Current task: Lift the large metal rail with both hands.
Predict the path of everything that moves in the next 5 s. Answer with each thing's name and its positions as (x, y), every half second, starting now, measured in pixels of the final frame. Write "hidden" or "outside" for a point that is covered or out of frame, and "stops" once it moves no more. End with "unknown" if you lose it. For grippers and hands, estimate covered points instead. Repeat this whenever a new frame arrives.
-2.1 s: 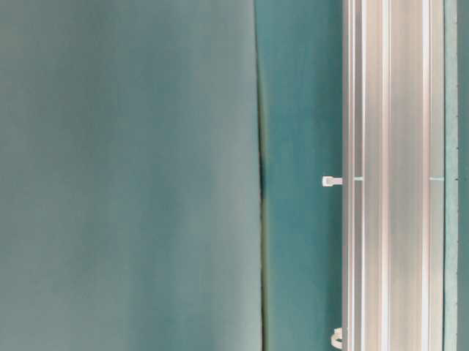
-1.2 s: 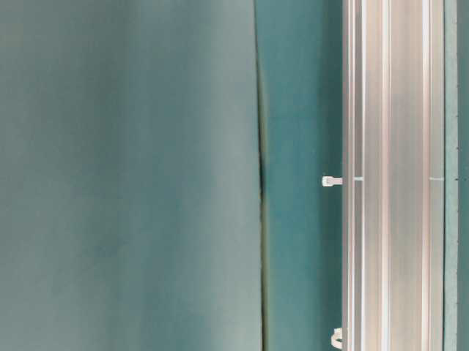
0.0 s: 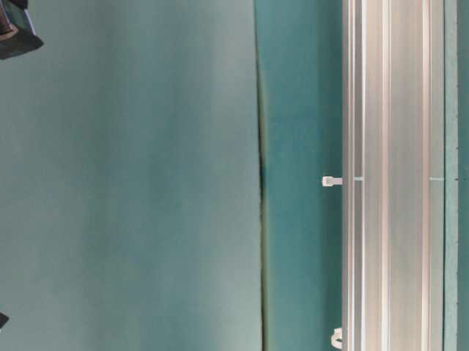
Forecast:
large metal rail: (394, 177) (394, 177) (394, 177) (394, 177) (394, 177) (394, 177) (384, 180) (343, 184) (202, 186) (106, 184) (28, 177)

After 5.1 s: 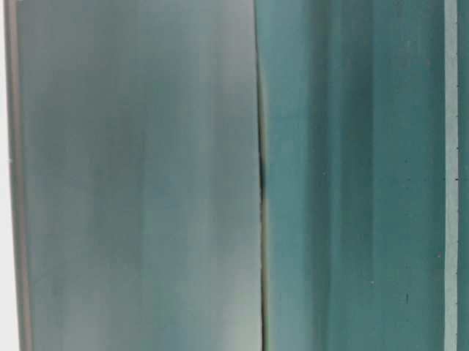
large metal rail: (10, 175) hidden hidden hidden hidden hidden (116, 161) (193, 163) (285, 169) (340, 176) (374, 178)

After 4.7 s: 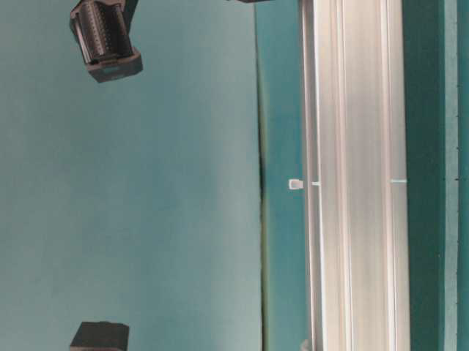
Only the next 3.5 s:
large metal rail: (355, 178) (385, 177) (393, 176) (394, 176) stops

